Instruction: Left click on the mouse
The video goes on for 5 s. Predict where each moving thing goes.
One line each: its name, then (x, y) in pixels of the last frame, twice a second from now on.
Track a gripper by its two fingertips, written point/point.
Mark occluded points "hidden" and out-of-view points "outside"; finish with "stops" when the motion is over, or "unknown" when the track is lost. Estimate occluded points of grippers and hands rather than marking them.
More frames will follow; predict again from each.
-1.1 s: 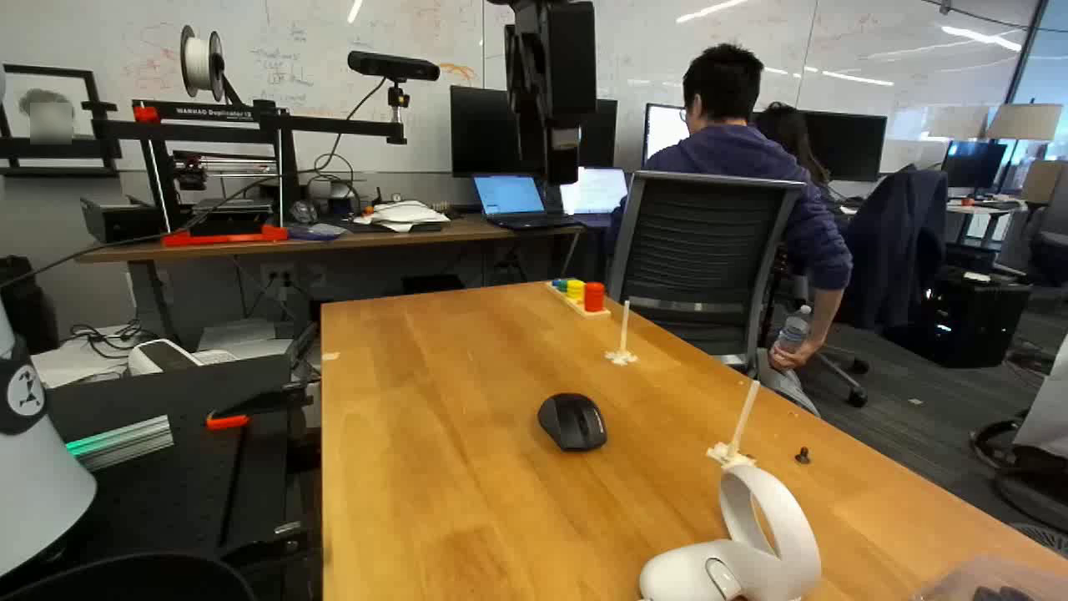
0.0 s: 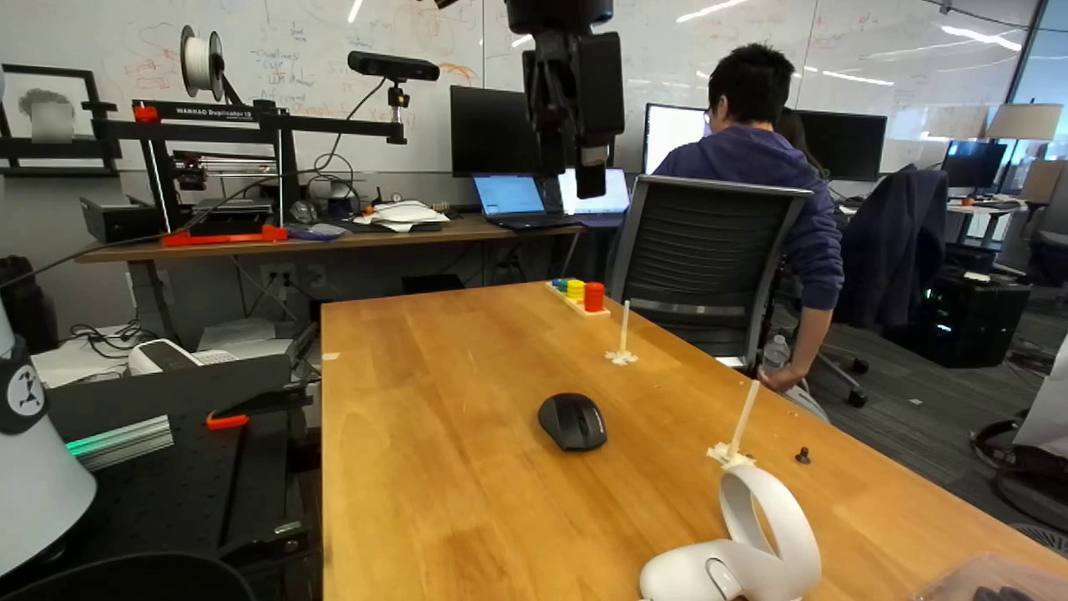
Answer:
gripper: (592, 199)/(555, 180) (642, 232)/(600, 210) (639, 294)/(620, 279) (618, 338)/(617, 337) (606, 381)/(606, 380) (608, 407)/(607, 406) (603, 421)/(602, 420) (599, 427)/(598, 426) (600, 425)/(600, 424) (620, 386)/(619, 386) (636, 313)/(635, 312)

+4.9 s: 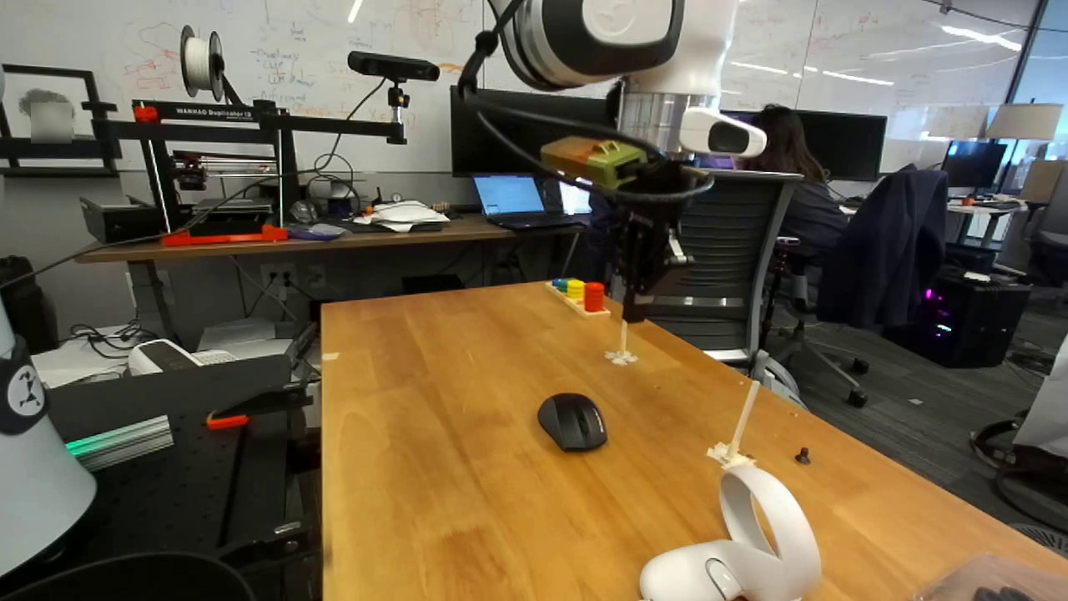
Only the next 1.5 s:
gripper: (635, 324)/(633, 323) (631, 256)/(630, 255) (597, 229)/(592, 225) (595, 222)/(570, 200)

